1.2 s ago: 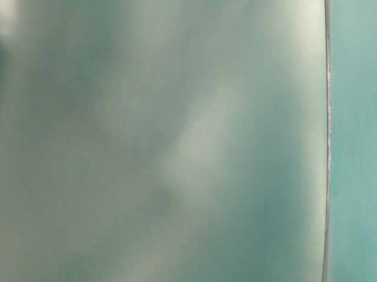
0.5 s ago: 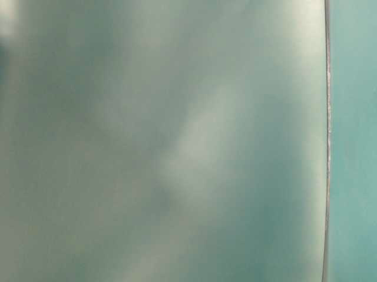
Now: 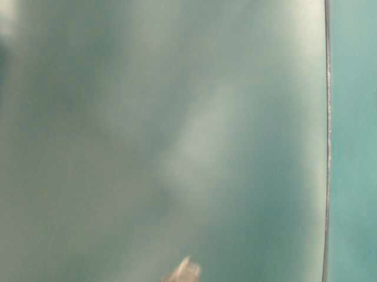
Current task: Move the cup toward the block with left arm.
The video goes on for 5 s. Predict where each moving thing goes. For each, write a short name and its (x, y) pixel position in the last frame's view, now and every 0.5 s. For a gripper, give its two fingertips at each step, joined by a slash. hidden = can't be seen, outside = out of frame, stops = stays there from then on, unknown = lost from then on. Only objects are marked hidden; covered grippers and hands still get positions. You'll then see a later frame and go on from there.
robot's left gripper: (167, 267)/outside (191, 144)/(187, 192) outside outside outside outside outside outside outside outside (288, 14)/outside

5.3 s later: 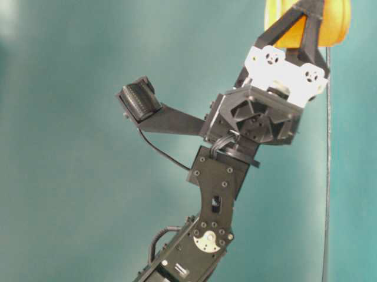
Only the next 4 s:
orange cup: (307, 16) (320, 12) (332, 8) stops
robot's left gripper: (289, 13)/outside (305, 10)/outside (314, 2)/outside outside stops

